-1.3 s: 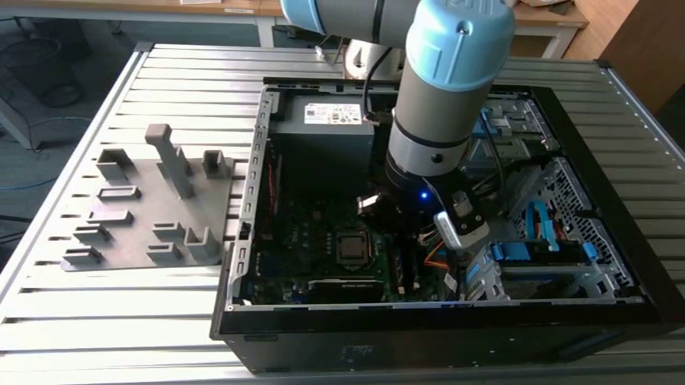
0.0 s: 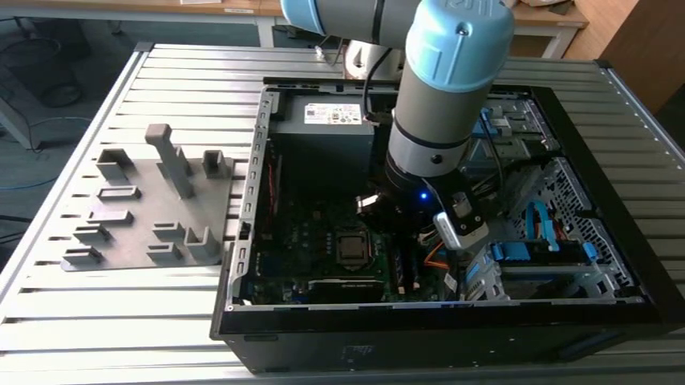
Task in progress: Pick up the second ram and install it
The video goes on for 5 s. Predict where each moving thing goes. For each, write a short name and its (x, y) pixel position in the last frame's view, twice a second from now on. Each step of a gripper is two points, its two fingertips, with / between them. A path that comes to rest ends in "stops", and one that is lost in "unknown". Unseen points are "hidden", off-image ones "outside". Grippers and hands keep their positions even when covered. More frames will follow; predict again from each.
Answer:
gripper: (399, 243)/(392, 243) (400, 242)/(392, 242) (402, 236)/(394, 236) (404, 231)/(396, 231) (401, 227)/(401, 227) (402, 225)/(401, 225) (402, 223)/(402, 223) (402, 221)/(402, 221) (401, 214)/(401, 214) stops

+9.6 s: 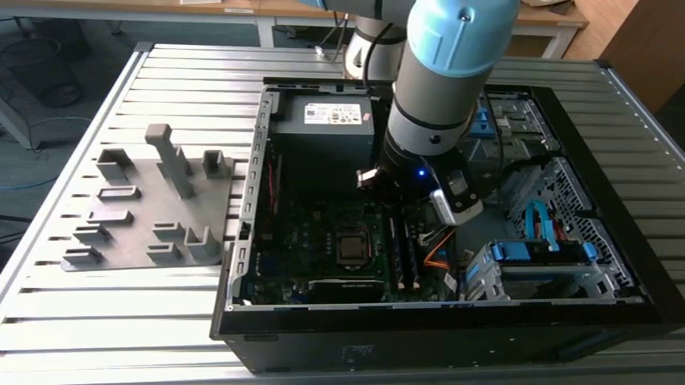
gripper: (393, 214)/(393, 214) (395, 210)/(395, 210) (396, 214)/(396, 214) (397, 226)/(397, 226) (399, 237)/(399, 237) (400, 245)/(400, 245) (400, 247)/(400, 247) stops

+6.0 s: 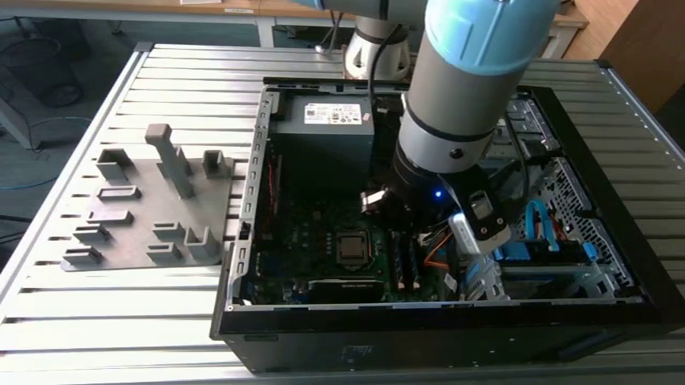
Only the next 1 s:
gripper: (402, 241)/(402, 241) (403, 234)/(403, 234) (404, 228)/(404, 228)

